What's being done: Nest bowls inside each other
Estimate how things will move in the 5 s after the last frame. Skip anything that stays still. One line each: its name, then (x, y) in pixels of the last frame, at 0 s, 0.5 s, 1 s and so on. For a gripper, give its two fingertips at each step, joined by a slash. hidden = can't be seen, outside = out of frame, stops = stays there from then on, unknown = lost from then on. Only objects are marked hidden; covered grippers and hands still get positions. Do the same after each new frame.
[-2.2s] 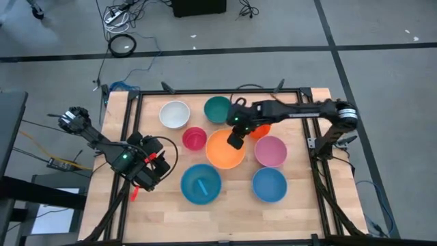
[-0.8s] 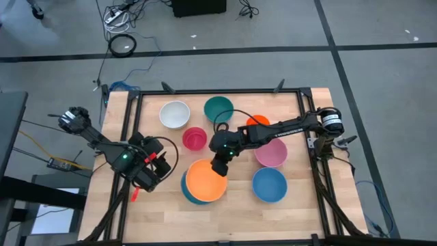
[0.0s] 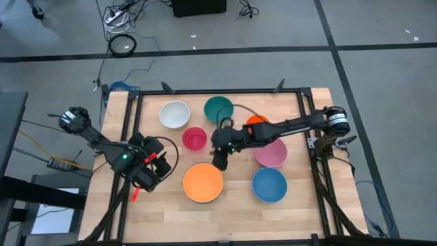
green bowl: (218, 110) (218, 110) (218, 110) (218, 110) (218, 110) (218, 110) (218, 110) (223, 110) (223, 119) (217, 142) (211, 165)
robot's right gripper: (210, 152)/(212, 147) (219, 114)/(221, 109) (218, 118)/(221, 112) (217, 125)/(220, 118) (220, 126)/(223, 119) (221, 124)/(223, 118) (222, 124)/(224, 119) (225, 124)/(225, 124) (222, 127)/(222, 127) (215, 155)/(215, 155) (219, 181)/(219, 181)

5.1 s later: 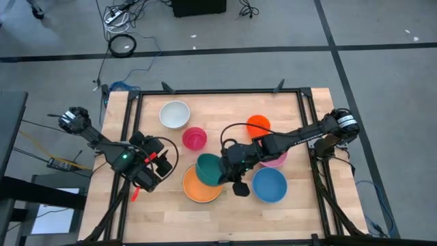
green bowl: (210, 169) (208, 178) (205, 182) stops
blue bowl: (269, 185) (269, 185) (269, 185) (269, 185) (269, 185) (269, 185) (269, 187) (270, 189) (269, 189) (268, 187) (254, 182)
robot's right gripper: (219, 183)/(219, 183) (218, 188)/(218, 187) (218, 188)/(217, 186) (238, 180)/(238, 178) (256, 197)/(258, 189) (269, 202)/(270, 193) (271, 205)/(272, 196) (261, 205)/(263, 197) (264, 211)/(266, 202) (267, 206)/(267, 203) (259, 200)/(259, 200)

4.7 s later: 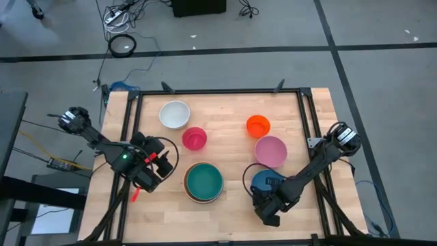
blue bowl: (268, 187) (245, 179) (223, 172) (210, 177) (210, 174) (207, 179) (204, 182) stops
robot's left gripper: (161, 143)/(169, 151) (162, 143)/(169, 151) (162, 143)/(169, 151) (162, 141)/(170, 149) (162, 141)/(170, 149) (162, 141)/(170, 149) (160, 138)/(168, 146) (160, 137)/(168, 145) (157, 123)/(165, 130) (158, 111)/(165, 120) (171, 115)/(175, 124)
robot's right gripper: (267, 205)/(267, 204) (245, 199)/(245, 199) (227, 191)/(227, 191) (215, 196)/(215, 196) (215, 193)/(215, 193) (216, 195)/(214, 191) (217, 197)/(215, 192) (216, 198)/(215, 194) (219, 167)/(220, 161) (230, 165)/(230, 159) (233, 168)/(234, 162)

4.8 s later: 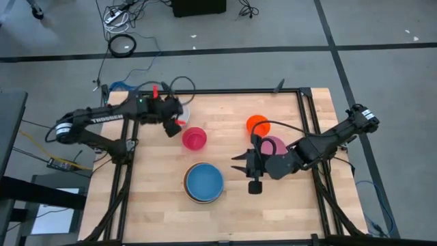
white bowl: (174, 115) (174, 115) (174, 115) (174, 115) (174, 115) (174, 115) (174, 115) (174, 113) (175, 109) (181, 115) (193, 143)
robot's left gripper: (168, 110)/(173, 118) (168, 122)/(171, 130) (169, 125)/(170, 133) (172, 121)/(172, 129) (173, 122)/(174, 130) (174, 123)/(174, 131) (176, 124)/(177, 129) (177, 127)/(177, 127) (179, 124)/(179, 124) (182, 127)/(182, 127) (189, 160)/(189, 160)
robot's right gripper: (232, 167)/(233, 161) (235, 169)/(235, 163) (235, 168)/(235, 162) (235, 167)/(236, 161) (235, 167)/(236, 161) (236, 167)/(237, 161) (236, 167)/(237, 161) (236, 167)/(237, 161) (236, 166)/(237, 160) (239, 161)/(240, 156) (248, 151)/(250, 146)

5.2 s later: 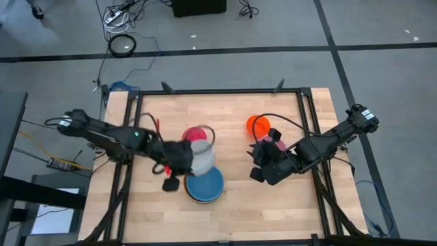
white bowl: (199, 157) (203, 174) (206, 179) stops
robot's left gripper: (194, 174)/(194, 175) (198, 191)/(198, 191) (203, 190)/(202, 196) (202, 178)/(201, 188) (195, 186)/(194, 196) (194, 193)/(193, 203) (192, 172)/(192, 182) (180, 158)/(182, 169) stops
robot's right gripper: (248, 151)/(250, 146) (248, 152)/(250, 147) (248, 156)/(250, 151) (258, 153)/(260, 149) (258, 154)/(260, 149) (258, 154)/(260, 149) (267, 158)/(269, 154) (261, 165)/(266, 157) (260, 168)/(266, 162) (265, 168)/(270, 161) (268, 167)/(271, 162)

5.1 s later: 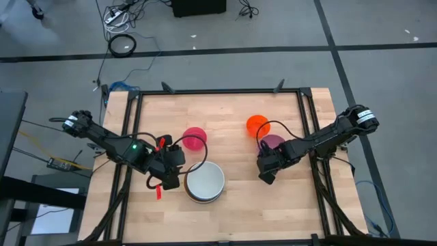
light pink bowl: (273, 150) (269, 153) (228, 159) (221, 163) (215, 169) (212, 172) (209, 175) (207, 178) stops
robot's left gripper: (180, 157)/(182, 167) (172, 150)/(175, 160) (166, 144)/(170, 154) (163, 141)/(167, 150) stops
robot's right gripper: (269, 167)/(270, 165) (261, 168)/(261, 168) (229, 177)/(229, 177) (219, 183)/(219, 183) (220, 183)/(220, 183) (215, 190)/(215, 188) (222, 180)/(223, 173) (248, 142)/(250, 137) (249, 140)/(253, 134) stops

